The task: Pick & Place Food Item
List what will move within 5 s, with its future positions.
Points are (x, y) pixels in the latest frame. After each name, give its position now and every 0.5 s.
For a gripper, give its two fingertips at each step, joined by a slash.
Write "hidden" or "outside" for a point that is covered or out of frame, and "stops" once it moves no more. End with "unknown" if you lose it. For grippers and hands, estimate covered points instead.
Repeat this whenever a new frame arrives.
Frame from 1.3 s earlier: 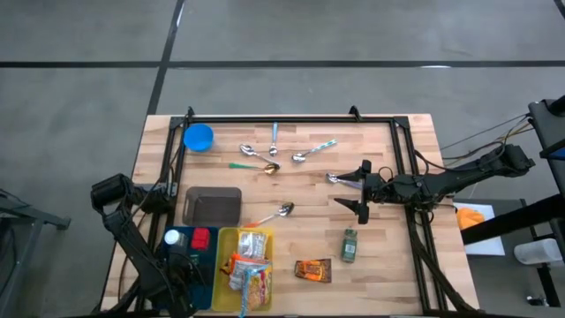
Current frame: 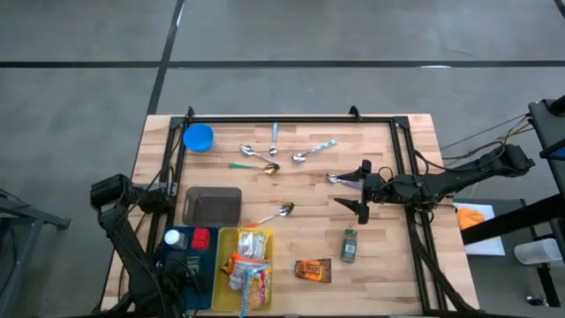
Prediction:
robot's left gripper: (177, 281)/(200, 281) (192, 261)/(216, 262) (242, 213)/(263, 226) (291, 194)/(303, 218) (311, 193)/(314, 219) (285, 183)/(287, 209) (265, 181)/(266, 205) (264, 181)/(265, 205) (263, 183)/(265, 207) stops

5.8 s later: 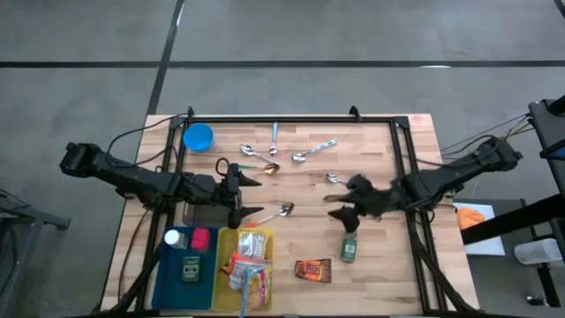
green herb spice bottle: (349, 246) hidden hidden hidden hidden hidden hidden hidden hidden hidden (290, 233)
robot's right gripper: (329, 213)/(338, 201) (334, 226)/(352, 220) (337, 241)/(358, 242) (339, 242)/(359, 244) (342, 243)/(356, 245) (343, 243)/(355, 245) (343, 244)/(355, 245) (340, 240)/(351, 241) (323, 228)/(334, 226) (296, 223)/(306, 218) (285, 233)/(294, 226)

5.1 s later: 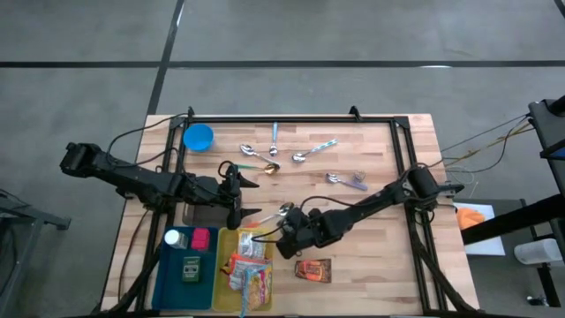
robot's right gripper: (285, 235)/(294, 227) (283, 238)/(291, 231) (282, 239)/(290, 232) (282, 239)/(290, 231) (279, 241)/(292, 229) (279, 238)/(291, 224) (297, 236)/(303, 216) (341, 229)/(336, 206) (362, 215)/(356, 193) stops

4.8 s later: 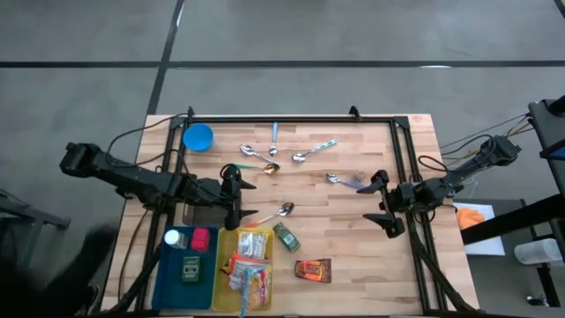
robot's left gripper: (257, 188)/(258, 211) (257, 188)/(258, 211) (256, 189)/(258, 211) (260, 197)/(260, 220) (277, 205)/(275, 230) (294, 217)/(287, 241) (297, 231)/(288, 253) (297, 232)/(289, 253) (297, 230)/(289, 251) (295, 231)/(291, 244) (295, 231)/(292, 242)

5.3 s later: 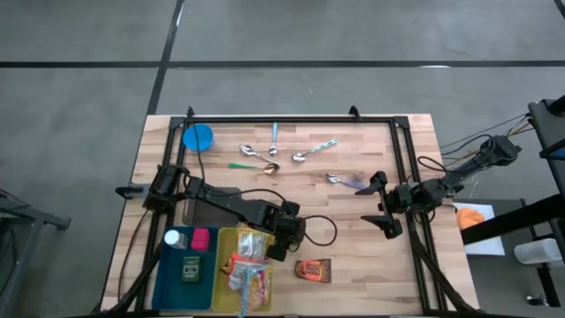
green herb spice bottle: hidden hidden (282, 217) (257, 229) (220, 251) (206, 265) (205, 273) (208, 275) stops
robot's left gripper: (295, 232)/(292, 242) (296, 230)/(293, 241) (295, 217)/(293, 229) (258, 214)/(262, 226) (213, 244)/(222, 251) (193, 268)/(204, 271) (195, 270)/(206, 271) (204, 268)/(215, 268) (206, 269)/(217, 270) stops

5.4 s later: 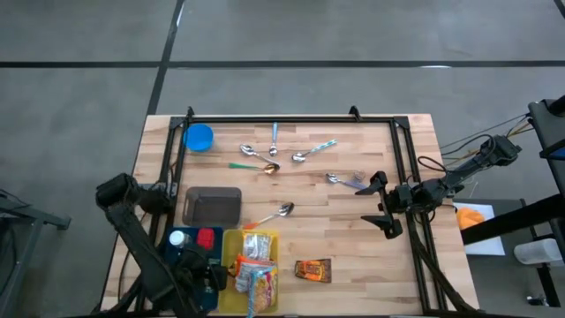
robot's left gripper: (202, 265)/(220, 269) (226, 239)/(240, 254) (266, 222)/(274, 245) (296, 233)/(296, 257) (312, 250)/(311, 273) (320, 264)/(319, 286) (316, 257)/(317, 278) (306, 256)/(308, 277) (301, 258)/(303, 278) (301, 263)/(302, 276) (302, 267)/(302, 273)

